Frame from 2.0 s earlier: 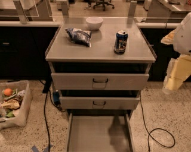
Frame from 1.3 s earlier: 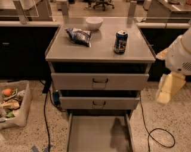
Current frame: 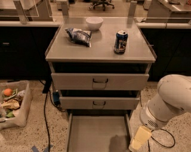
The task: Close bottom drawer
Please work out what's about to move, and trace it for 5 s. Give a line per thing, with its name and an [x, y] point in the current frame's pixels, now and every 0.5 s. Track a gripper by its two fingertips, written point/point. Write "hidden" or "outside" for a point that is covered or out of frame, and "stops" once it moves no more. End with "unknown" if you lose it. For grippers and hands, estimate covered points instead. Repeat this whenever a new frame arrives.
robot gripper with yellow fingers: [132, 151]/[131, 146] [130, 151]/[129, 148] [121, 149]/[120, 145] [114, 149]/[114, 146] [112, 151]/[111, 151] [112, 151]/[111, 151] [110, 151]/[110, 151] stops

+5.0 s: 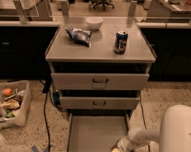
robot gripper with yellow fingers: [109, 151]/[108, 151] [109, 151]/[108, 151] [109, 151]/[108, 151] [109, 151]/[108, 151] [109, 151]/[108, 151] [111, 151]/[110, 151] [113, 151]/[112, 151] [115, 151]/[113, 151] [113, 151]/[112, 151] [113, 151]/[112, 151] [115, 151]/[114, 151]

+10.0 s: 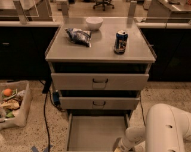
robot gripper with yellow fingers: [114, 151]/[113, 151] [113, 151]/[113, 151] [113, 151]/[113, 150] [113, 151]/[114, 149] [113, 151]/[114, 148] [113, 151]/[114, 147] [113, 151]/[114, 145] [113, 150]/[115, 144] [113, 149]/[115, 143] stops

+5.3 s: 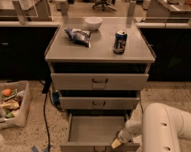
robot gripper with yellow fingers: [113, 147]/[115, 141] [113, 147]/[115, 141] [113, 147]/[115, 141] [113, 147]/[115, 141] [111, 150]/[111, 146] [113, 149]/[114, 146] [121, 145]/[120, 143] [123, 143]/[121, 142] [125, 142]/[121, 141] [124, 147]/[122, 145] [124, 148]/[121, 145]

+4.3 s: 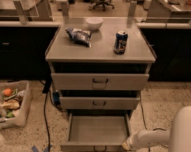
grey drawer with black handle: [99, 130] [99, 130] [99, 130] [99, 130] [99, 128] [99, 127] [99, 125] [99, 122] [99, 121] [99, 120] [99, 118]
robot gripper with yellow fingers: [124, 147]/[122, 145] [124, 147]/[122, 145] [124, 149]/[121, 146] [124, 150]/[121, 147] [123, 149]/[121, 146] [123, 147]/[120, 144] [122, 145]/[119, 142] [121, 142]/[118, 139] [119, 140]/[117, 136] [118, 137]/[116, 134] [117, 134]/[114, 130]

